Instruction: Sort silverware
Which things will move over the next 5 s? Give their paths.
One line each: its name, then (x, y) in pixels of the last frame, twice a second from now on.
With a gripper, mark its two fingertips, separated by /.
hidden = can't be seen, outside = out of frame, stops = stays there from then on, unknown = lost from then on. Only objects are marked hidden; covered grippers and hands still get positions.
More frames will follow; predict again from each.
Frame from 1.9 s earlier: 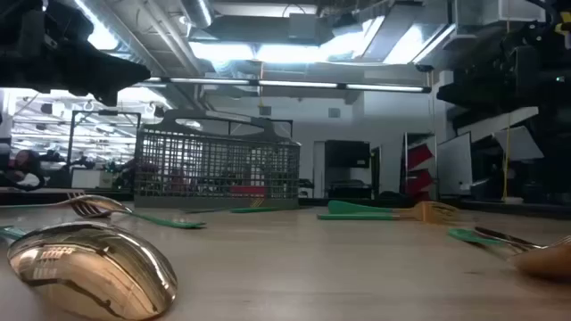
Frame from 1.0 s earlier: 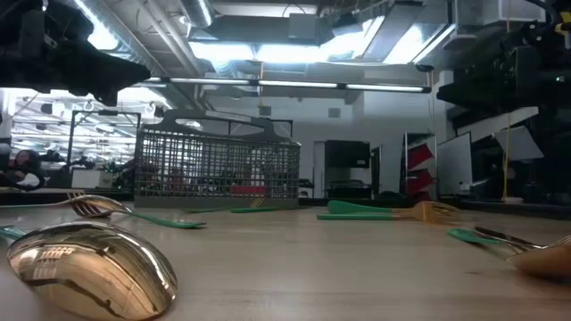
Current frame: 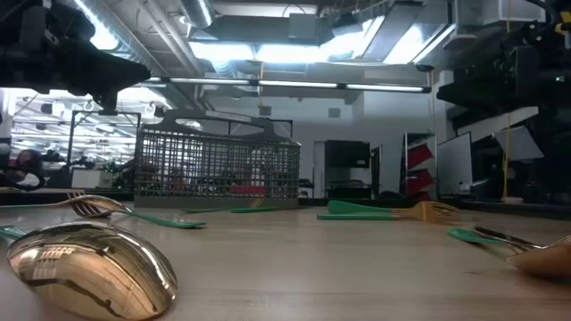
gold spoon with green handle: (66, 204) (66, 204) (66, 204) (66, 204) (66, 204) (67, 204) (72, 205) (77, 205) (80, 205) (80, 202) (137, 147)
robot's left gripper: (149, 76)/(147, 73) (149, 53)/(147, 50) (148, 46)/(146, 42) (146, 39)/(143, 35) (112, 94)/(111, 89) (42, 167)/(40, 166) (64, 196)/(63, 196) (71, 209)/(71, 210) (74, 210)/(74, 211) (74, 206)/(74, 206) (123, 152)/(123, 152)

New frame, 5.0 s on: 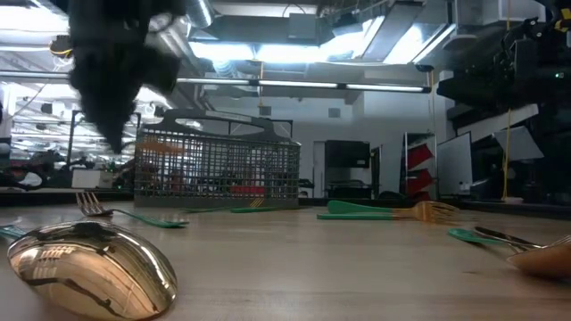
gold spoon with green handle: (137, 147) (174, 97) (175, 92) (169, 125) (169, 148) (170, 153) (172, 154) (175, 154) stops
robot's left gripper: (123, 152)/(123, 152) (207, 44)/(207, 43) (190, 57)/(190, 57) (191, 100)/(192, 101) (192, 121)/(193, 121) (187, 127)/(189, 128) (185, 131)/(192, 133) (185, 115)/(196, 117) (189, 97)/(199, 95) (194, 86)/(201, 81) (210, 91)/(217, 86)
robot's right gripper: (443, 81)/(441, 87) (443, 81)/(441, 87) (443, 81)/(441, 87) (443, 81)/(441, 86) (443, 81)/(441, 86) (443, 81)/(441, 87) (443, 80)/(441, 87) (442, 81)/(444, 90) (447, 75)/(452, 86) (421, 76)/(423, 85) (415, 143)/(417, 153)

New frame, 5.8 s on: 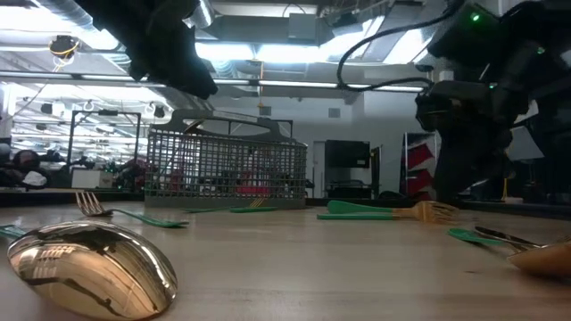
gold spoon with green handle: (178, 153) (178, 153) (178, 153) (178, 153) (178, 153) (178, 153) (176, 153) (168, 152) (160, 150) stops
gold fork with green handle: (394, 210) (394, 210) (388, 208) (357, 175) (306, 94) (290, 114) (277, 132) (269, 144) (260, 155) stops
gold fork with green handle: (226, 208) (226, 208) (226, 208) (226, 208) (226, 208) (226, 208) (224, 208) (216, 208) (209, 208) stops
gray plastic cutlery basket: (226, 163) (226, 163) (226, 163) (226, 163) (226, 163) (226, 163) (224, 163) (218, 162) (211, 162) stops
robot's left gripper: (210, 95)/(217, 91) (210, 95)/(217, 91) (210, 95)/(217, 91) (210, 95)/(217, 91) (207, 85)/(214, 82) (202, 90)/(209, 87) (202, 90)/(209, 87) (202, 90)/(209, 87) (202, 90)/(209, 87) (202, 91)/(210, 87) (211, 135)/(219, 131)
robot's right gripper: (439, 184)/(446, 193) (451, 209)/(460, 215) (443, 215)/(448, 218) (428, 177)/(429, 177) (362, 70)/(362, 70) (326, 63)/(326, 63) (308, 88)/(308, 88) (289, 98)/(288, 96) (291, 100)/(289, 92) (315, 86)/(314, 77) (361, 86)/(360, 81)

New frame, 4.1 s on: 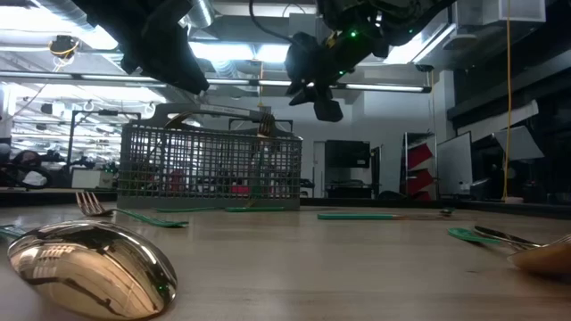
gold fork with green handle: (207, 208) (207, 208) (207, 208) (207, 208) (207, 208) (206, 208) (213, 189) (227, 157) (240, 125) (248, 126) (252, 149)
robot's left gripper: (202, 90)/(209, 87) (202, 92)/(210, 88) (212, 150)/(221, 148) (207, 200)/(216, 202) (212, 210)/(221, 212) (217, 210)/(218, 210) (222, 198)/(223, 198) (266, 115)/(266, 115) (265, 91)/(265, 91) (264, 121)/(265, 121) (263, 138)/(265, 138)
robot's right gripper: (293, 97)/(291, 88) (321, 83)/(321, 75) (375, 93)/(374, 90) (402, 128)/(400, 126) (406, 153)/(403, 152) (400, 149)/(397, 150) (400, 149)/(397, 150) (400, 150)/(397, 150) (394, 146)/(391, 146) stops

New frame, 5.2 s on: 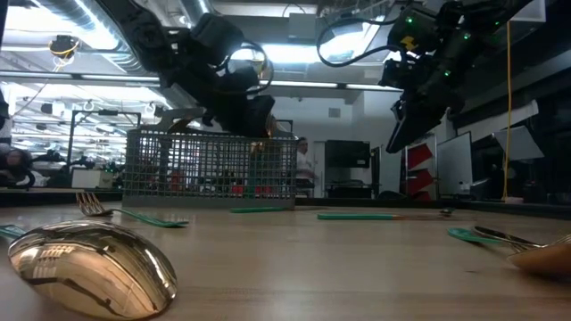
robot's left gripper: (263, 137)/(268, 137) (274, 107)/(280, 105) (293, 143)/(299, 140) (283, 198)/(290, 198) (276, 206)/(282, 206) (280, 215)/(283, 215) (280, 198)/(283, 198) (279, 196)/(286, 197) (276, 206)/(284, 207) (268, 213)/(276, 216) (264, 220)/(265, 220)

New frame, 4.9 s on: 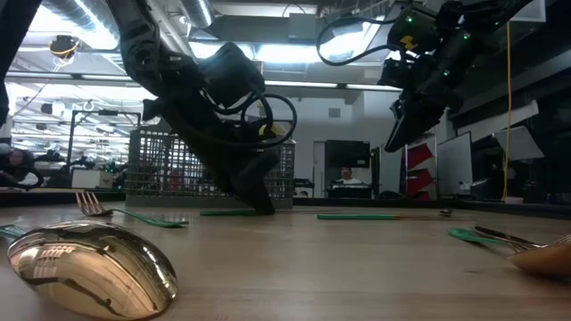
robot's left gripper: (264, 219)/(266, 220) (269, 217)/(269, 217) (277, 208)/(281, 210) (275, 210)/(280, 212) (271, 221)/(272, 221) (271, 225)/(273, 224) (279, 221)/(282, 220) (280, 220)/(282, 219) (284, 217)/(286, 215) stops
robot's right gripper: (392, 145)/(390, 145) (379, 126)/(375, 130) (372, 130)/(367, 133) (361, 121)/(357, 124) (344, 160)/(340, 160) (339, 197)/(334, 193) (337, 205)/(332, 199) (339, 206)/(333, 200) (336, 204)/(330, 198) (327, 213)/(322, 206) (321, 208)/(320, 207)

